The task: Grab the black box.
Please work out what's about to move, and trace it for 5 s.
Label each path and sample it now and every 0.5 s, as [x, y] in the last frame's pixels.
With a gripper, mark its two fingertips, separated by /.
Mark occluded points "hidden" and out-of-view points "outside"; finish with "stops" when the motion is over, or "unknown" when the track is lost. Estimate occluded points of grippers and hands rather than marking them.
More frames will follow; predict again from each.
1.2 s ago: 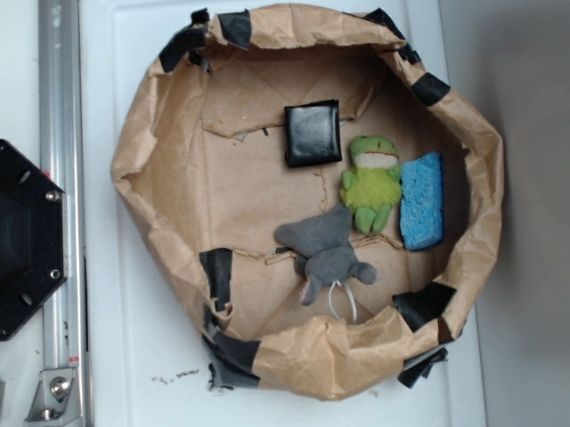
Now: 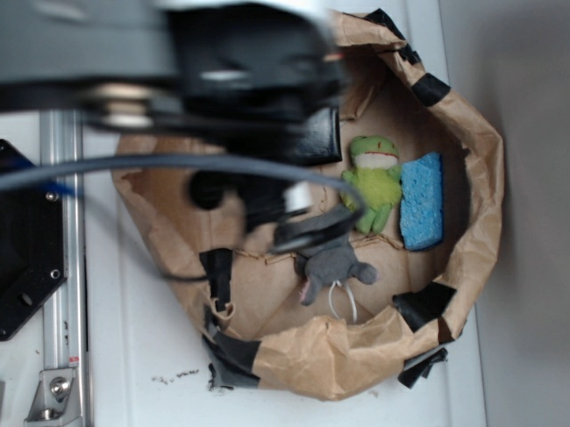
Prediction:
black box: [313, 133] hidden hidden hidden hidden hidden [313, 133] [314, 133] [317, 133] [319, 133] [324, 133]
gray plush elephant: [325, 252] [325, 252] [325, 252] [325, 252] [325, 250] [308, 247] [292, 245] stops
robot's right gripper: [246, 86]/[278, 198] [306, 117]/[335, 207] [294, 114]/[322, 202] [294, 113]/[322, 202] [323, 129]/[343, 208] [295, 117]/[310, 192] [270, 96]/[287, 175] [277, 93]/[297, 169] [320, 122]/[336, 196] [311, 136]/[322, 210] [316, 130]/[329, 197]

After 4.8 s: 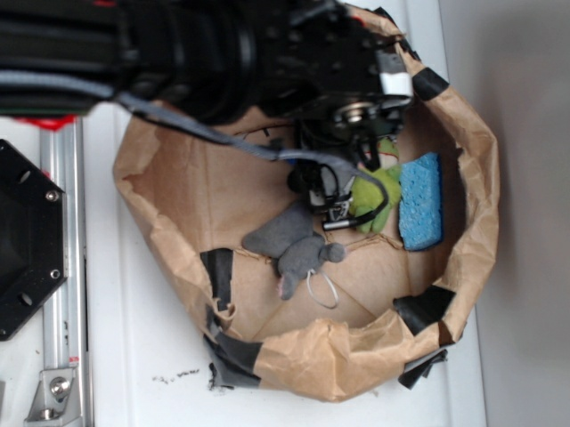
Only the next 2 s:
black box: [324, 133] [324, 133] hidden [281, 133] hidden
gray plush elephant: [293, 246] [286, 248] [252, 254] stops
robot's right gripper: [313, 131]/[325, 201] [308, 131]/[322, 198] [266, 116]/[281, 200] [274, 109]/[286, 200] [306, 128]/[308, 219]

